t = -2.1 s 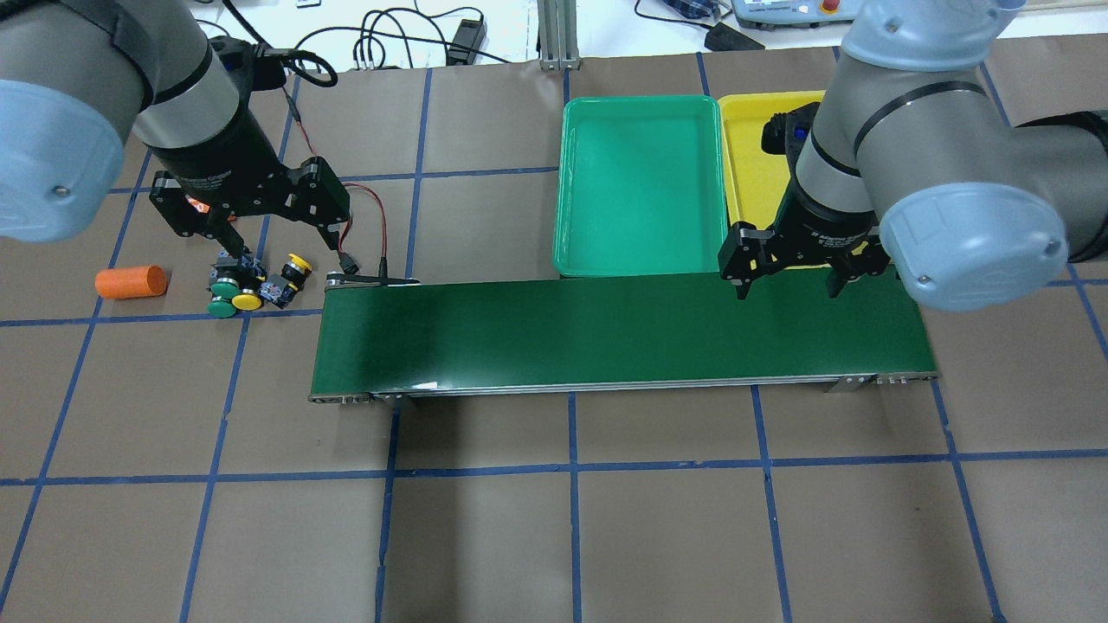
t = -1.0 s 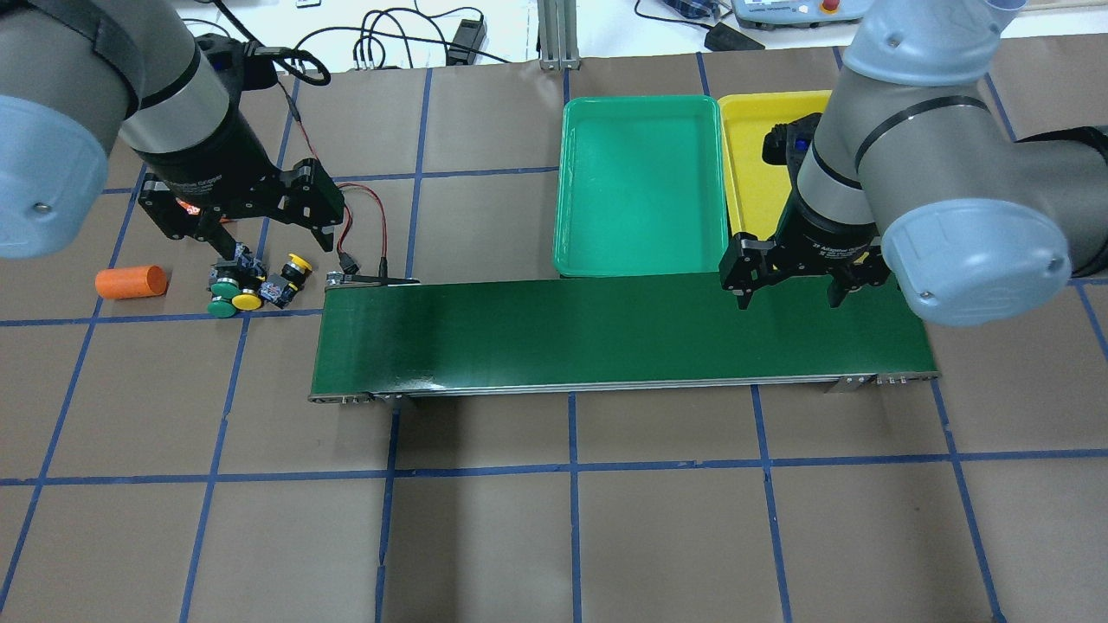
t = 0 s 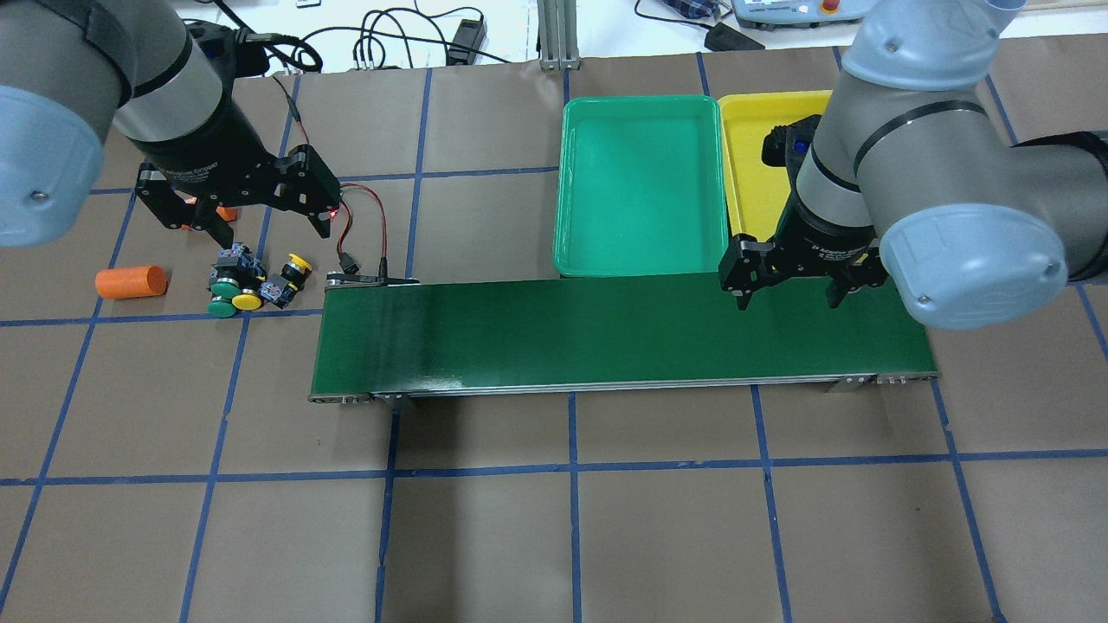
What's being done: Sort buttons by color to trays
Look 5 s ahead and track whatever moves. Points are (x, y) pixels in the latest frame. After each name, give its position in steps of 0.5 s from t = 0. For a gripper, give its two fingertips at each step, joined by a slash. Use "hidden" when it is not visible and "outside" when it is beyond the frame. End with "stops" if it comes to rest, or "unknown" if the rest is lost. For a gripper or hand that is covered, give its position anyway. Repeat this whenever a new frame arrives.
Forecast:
robot's left gripper: (236, 242)/(324, 232) (237, 240)/(325, 230) (204, 245)/(289, 236) (107, 243)/(187, 238) (51, 251)/(123, 246) (72, 251)/(133, 257) (87, 260)/(143, 267) (93, 267)/(147, 270) stops
robot's right gripper: (743, 302)/(825, 301) (741, 305)/(823, 304) (742, 309)/(823, 308) (741, 310)/(822, 309) (740, 311)/(821, 310) (740, 311)/(821, 310) (740, 313)/(820, 312) (739, 315)/(820, 314) stops

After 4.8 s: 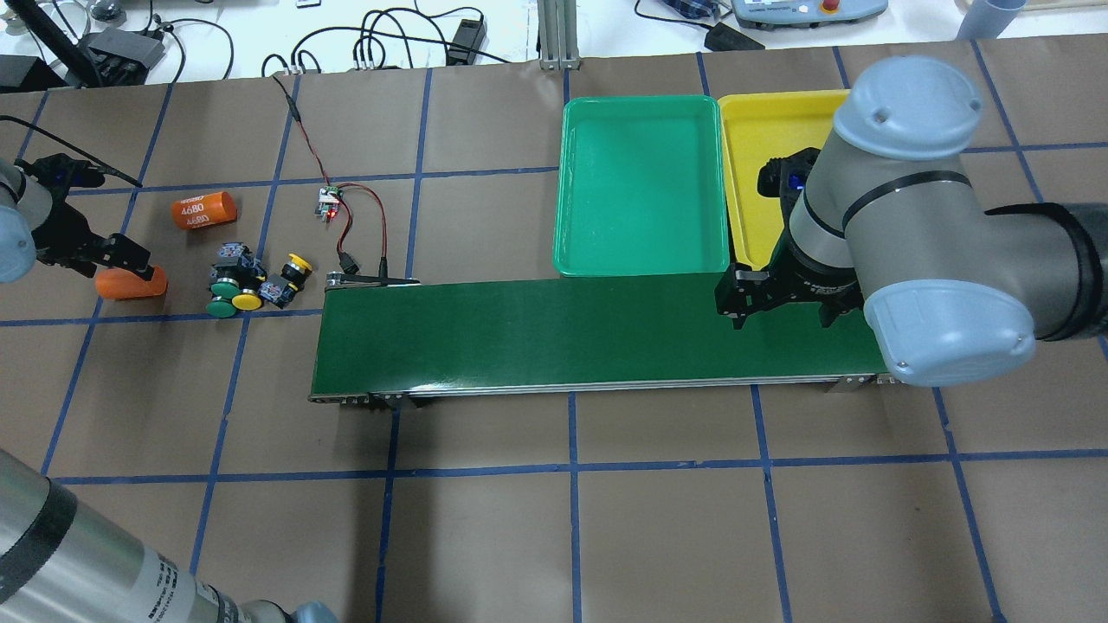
plain orange cylinder: (132, 282) (132, 282) (150, 262) (170, 239) (230, 243) (312, 276) (338, 305) (353, 320) (363, 329) (377, 330) (393, 330)
robot's left gripper: (96, 273)/(149, 276) (102, 276)/(154, 279) (107, 275)/(156, 278) (112, 239)/(163, 245) (211, 225)/(266, 231) (295, 280)/(351, 287) (318, 302)/(373, 310) (326, 314)/(380, 322) (330, 321)/(389, 328) (295, 285)/(359, 290) (175, 241)/(244, 239)
robot's right gripper: (738, 321)/(818, 320) (736, 326)/(815, 325) (733, 336)/(810, 335) (733, 337)/(810, 337) (733, 338)/(811, 337) (733, 338)/(811, 337) (734, 338)/(811, 337) (734, 338)/(811, 337) (733, 338)/(810, 338) (732, 338)/(809, 337) (740, 299)/(822, 298)

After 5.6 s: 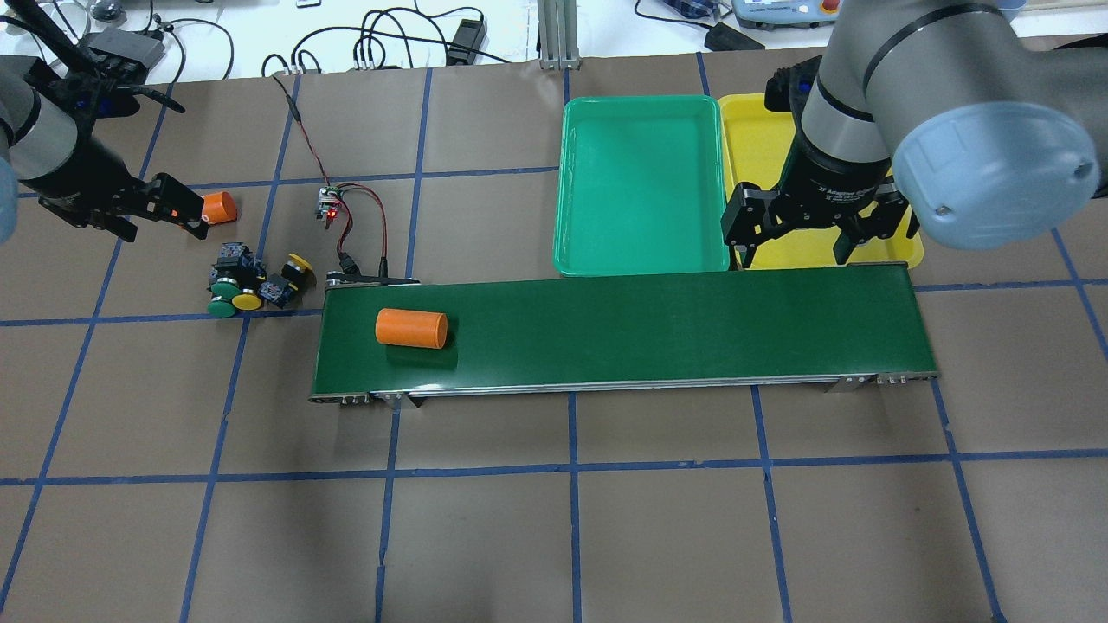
plain orange cylinder: (412, 329) (427, 328) (443, 327) (458, 327) (474, 326) (489, 325) (505, 325) (521, 324) (536, 324) (551, 324) (565, 323)
orange cylinder marked 4680: (203, 211) (203, 211) (203, 211) (203, 211) (203, 211) (203, 211) (203, 211) (203, 211) (204, 210) (205, 190) (226, 187)
robot's left gripper: (138, 236)/(204, 233) (115, 190)/(179, 190) (102, 175)/(163, 172) (135, 187)/(191, 177) (152, 188)/(207, 177) (163, 198)/(217, 188) (168, 202)/(222, 192) (173, 207)/(226, 197) (178, 211)/(229, 201) (178, 193)/(228, 184) (197, 160)/(252, 155)
robot's right gripper: (747, 261)/(833, 259) (745, 265)/(830, 263) (745, 275)/(830, 273) (741, 287)/(823, 285) (740, 289)/(821, 287) (739, 290)/(821, 289) (736, 307)/(816, 305) stops

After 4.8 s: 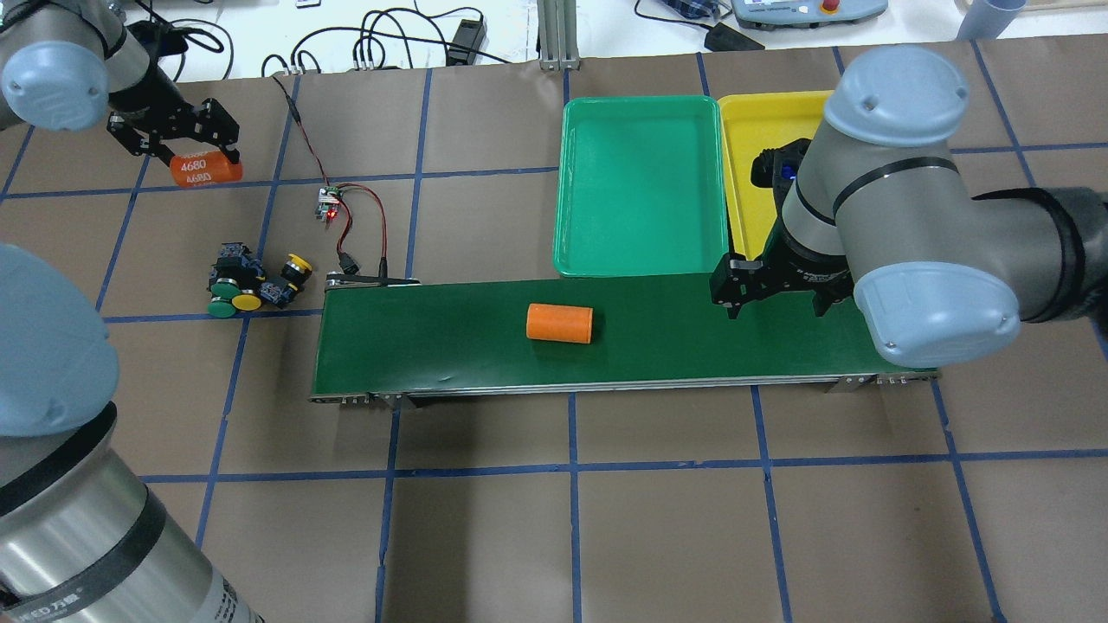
plain orange cylinder: (559, 324) (574, 323) (589, 322) (603, 321) (618, 321) (633, 320) (649, 320) (664, 320) (678, 318) (692, 318) (706, 317)
orange cylinder marked 4680: (206, 168) (255, 215) (304, 262) (334, 295) (347, 316) (356, 327) (368, 329) (383, 328) (397, 327) (412, 327) (425, 327)
robot's left gripper: (182, 168)/(235, 161) (244, 176)/(300, 175) (287, 256)/(342, 255) (318, 295)/(373, 294) (326, 311)/(381, 311) (327, 322)/(386, 322) (323, 306)/(386, 306) (250, 245)/(320, 239) (158, 213)/(225, 205) (162, 217)/(222, 213) (188, 238)/(242, 237)
robot's right gripper: (733, 311)/(812, 309) (733, 312)/(812, 311) (733, 313)/(812, 312) (733, 314)/(812, 312) (733, 314)/(812, 312) (735, 326)/(813, 324) (735, 329)/(813, 327) (734, 329)/(812, 328) (734, 329)/(812, 328) (733, 336)/(810, 335) (731, 354)/(806, 353)

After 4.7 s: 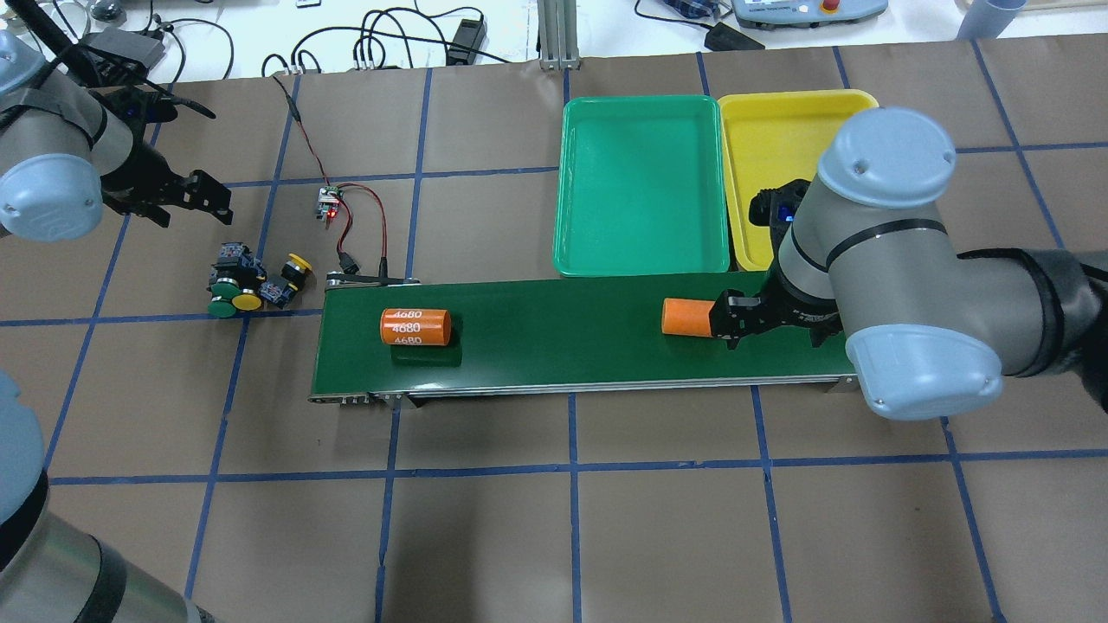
plain orange cylinder: (696, 318) (710, 317) (724, 315) (739, 315) (754, 314) (769, 313) hidden hidden hidden hidden hidden
orange cylinder marked 4680: (415, 327) (430, 327) (444, 326) (458, 325) (472, 325) (488, 324) (503, 324) (518, 324) (532, 323) (548, 322) (563, 322)
green push button: (228, 270) (228, 270) (228, 270) (228, 270) (241, 263) (288, 289) (327, 320) (343, 337) (358, 337) (373, 337) (389, 337)
robot's left gripper: (172, 223)/(229, 220) (193, 244)/(246, 243) (204, 255)/(254, 254) (223, 258)/(247, 258) (230, 250)/(253, 250) (290, 263)/(316, 263) (324, 315)/(350, 316) (316, 320)/(363, 321) (289, 284)/(351, 286) (220, 242)/(283, 243) (232, 237)/(284, 253)
robot's right gripper: (732, 342)/(809, 340) (730, 355)/(805, 354) stops

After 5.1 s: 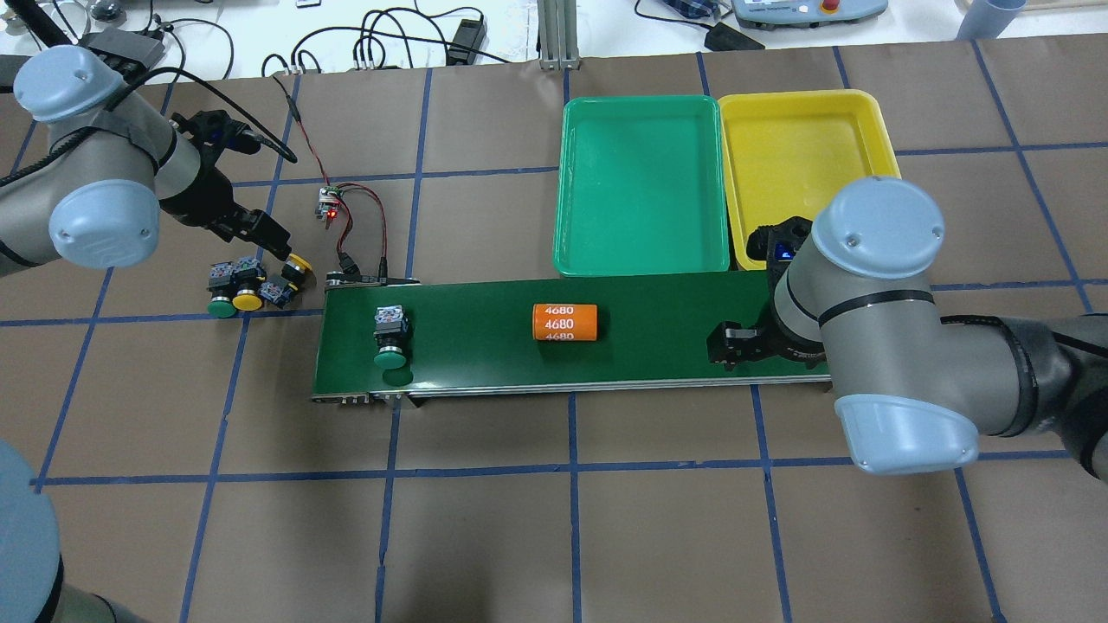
plain orange cylinder: hidden hidden hidden hidden (923, 308) (937, 308) hidden hidden hidden hidden (1001, 355)
orange cylinder marked 4680: (564, 322) (581, 322) (597, 320) (612, 320) (627, 320) (642, 318) (656, 318) (671, 317) (686, 317) (701, 317) (713, 317)
green push button: (391, 337) (406, 336) (420, 336) (436, 335) (451, 334) (465, 334) (480, 334) (493, 333) (508, 332) (522, 331) (535, 331)
yellow push button: (286, 280) (286, 280) (286, 280) (286, 280) (286, 280) (279, 276) (272, 265) (299, 259) (322, 273) (343, 300) (360, 324)
robot's left gripper: (235, 238)/(286, 255) (253, 250)/(299, 268) (261, 260)/(306, 276) (268, 266)/(305, 280) (275, 274)/(309, 286) (278, 272)/(298, 279) (266, 255)/(288, 260) (280, 249)/(306, 247) (322, 295)/(349, 292) (326, 319)/(356, 315) (298, 305)/(361, 297)
robot's right gripper: (729, 362)/(803, 361) (729, 362)/(803, 361) (729, 363)/(803, 361) (729, 362)/(802, 361) (729, 362)/(802, 361) (729, 362)/(802, 361) (729, 363)/(802, 362) (729, 363)/(802, 362) (729, 353)/(803, 352) (737, 308)/(817, 307) (764, 278)/(858, 275)

